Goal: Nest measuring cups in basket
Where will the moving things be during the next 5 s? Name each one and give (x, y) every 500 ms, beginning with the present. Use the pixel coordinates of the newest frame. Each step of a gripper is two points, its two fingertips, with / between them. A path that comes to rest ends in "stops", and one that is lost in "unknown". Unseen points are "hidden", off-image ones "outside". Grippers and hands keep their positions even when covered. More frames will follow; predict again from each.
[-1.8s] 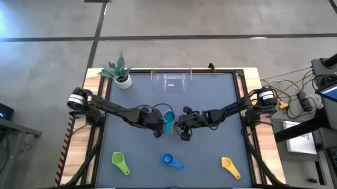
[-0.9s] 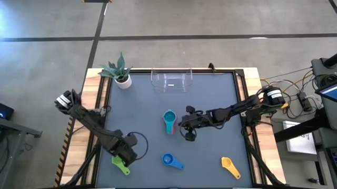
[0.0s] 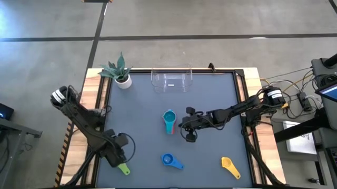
green measuring cup: (120, 162) (121, 163) (125, 166) (126, 164) (126, 164) (131, 155) (147, 137) (166, 116) (172, 115) stops
robot's left gripper: (119, 146)/(122, 151) (118, 147)/(120, 152) (117, 149)/(119, 154) (120, 154)/(122, 160) (119, 157)/(120, 161) (121, 154)/(121, 154) (144, 125)/(144, 125) (162, 108)/(162, 108) (169, 109)/(169, 109) (169, 108)/(168, 112) (169, 110)/(168, 114)
robot's right gripper: (179, 126)/(179, 126) (179, 126)/(179, 126) (179, 126)/(179, 126) (179, 126)/(179, 126) (179, 126)/(179, 126) (179, 126)/(179, 126) (183, 123)/(183, 123) (193, 117)/(193, 117) (196, 116)/(196, 116) stops

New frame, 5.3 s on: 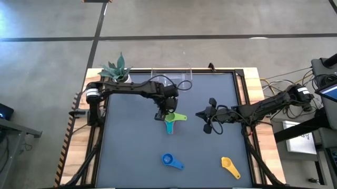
green measuring cup: (174, 117) (174, 117) (174, 117) (175, 117) (179, 120) (181, 120) (181, 120) (178, 117) (176, 116) stops
teal measuring cup: (170, 121) (170, 121) (170, 121) (171, 121) (176, 123) (179, 122) hidden hidden hidden (175, 117) (175, 117)
red measuring cup: (170, 122) (170, 122) (170, 122) (171, 122) (176, 124) (179, 123) hidden hidden hidden (174, 117) (174, 117)
robot's left gripper: (170, 110)/(168, 114) (161, 111)/(160, 114) (163, 128)/(162, 130) (168, 134)/(168, 134) (175, 134)/(175, 134) (181, 131)/(181, 131) (181, 126)/(181, 126) (172, 125)/(172, 125) (167, 138)/(167, 138) (168, 151)/(167, 153) (169, 149)/(167, 155)
robot's right gripper: (196, 114)/(196, 114) (191, 116)/(191, 116) (185, 110)/(185, 110) (182, 114)/(182, 114) (182, 118)/(182, 118) (182, 118)/(182, 118) (182, 118)/(182, 118) (184, 116)/(184, 116) (191, 114)/(191, 114) (195, 110)/(195, 110) (201, 109)/(201, 109)

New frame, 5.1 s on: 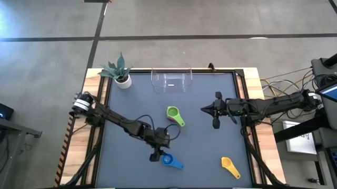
blue measuring cup: (172, 161) (171, 156) (172, 141) (173, 125) (174, 113) (175, 114) stops
robot's left gripper: (169, 149)/(167, 155) (167, 151)/(166, 154) (167, 143)/(167, 143) (173, 120)/(173, 120) (173, 105)/(173, 105) (174, 107)/(174, 107) (174, 106)/(174, 107) (173, 105)/(172, 107) (172, 112)/(172, 115) (168, 116)/(168, 119) (178, 121)/(178, 124)
robot's right gripper: (201, 109)/(201, 109) (201, 109)/(201, 109) (201, 110)/(201, 109) (201, 111)/(201, 110) (201, 111)/(201, 111) (201, 111)/(201, 111) (201, 111)/(201, 111) (201, 112)/(201, 112) (202, 117)/(202, 117) (213, 145)/(213, 145) (227, 158)/(227, 158)

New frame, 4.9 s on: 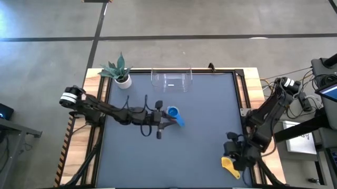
robot's right gripper: (225, 157)/(225, 156) (229, 159)/(229, 159) (228, 159)/(228, 158) (228, 159)/(228, 159) (228, 159)/(228, 159) (228, 159)/(228, 159) (229, 161)/(229, 161) (230, 163)/(230, 163) (232, 166)/(230, 163) (229, 165)/(226, 157) (228, 161)/(226, 155)

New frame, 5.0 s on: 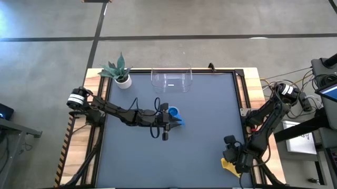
yellow measuring cup: (231, 167) (231, 167) (231, 167) (230, 167) (227, 164) (220, 157) (212, 149) (198, 134) (179, 114) stops
robot's left gripper: (181, 121)/(181, 124) (181, 121)/(181, 124) (182, 121)/(182, 124) (182, 121)/(182, 124) (182, 122)/(182, 125) (182, 122)/(182, 125) (179, 121)/(179, 124) (163, 115)/(164, 118) (147, 108)/(147, 111) stops
robot's right gripper: (228, 161)/(226, 155) (228, 162)/(226, 156) (225, 163)/(223, 158) (226, 167)/(224, 161) (226, 161)/(225, 156) (226, 159)/(226, 159) (216, 150)/(216, 150) (188, 123)/(188, 123) (175, 106)/(175, 106) (173, 109)/(173, 108) (174, 106)/(173, 101)

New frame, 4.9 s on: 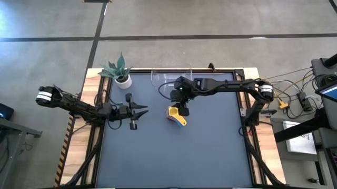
robot's left gripper: (148, 107)/(148, 110) (160, 110)/(160, 113) (172, 122)/(172, 124) (175, 130)/(175, 130) (176, 128)/(176, 128) (178, 126)/(178, 126) (177, 126)/(177, 126) (171, 122)/(171, 122) (174, 130)/(174, 130) (171, 128)/(171, 129) (176, 123)/(176, 126)
robot's right gripper: (172, 106)/(172, 102) (181, 107)/(181, 103) (188, 114)/(188, 110) (185, 116)/(185, 116) (183, 118)/(183, 118) (182, 118)/(182, 118) (183, 118)/(183, 118) (186, 113)/(186, 113) (189, 111)/(189, 111) stops

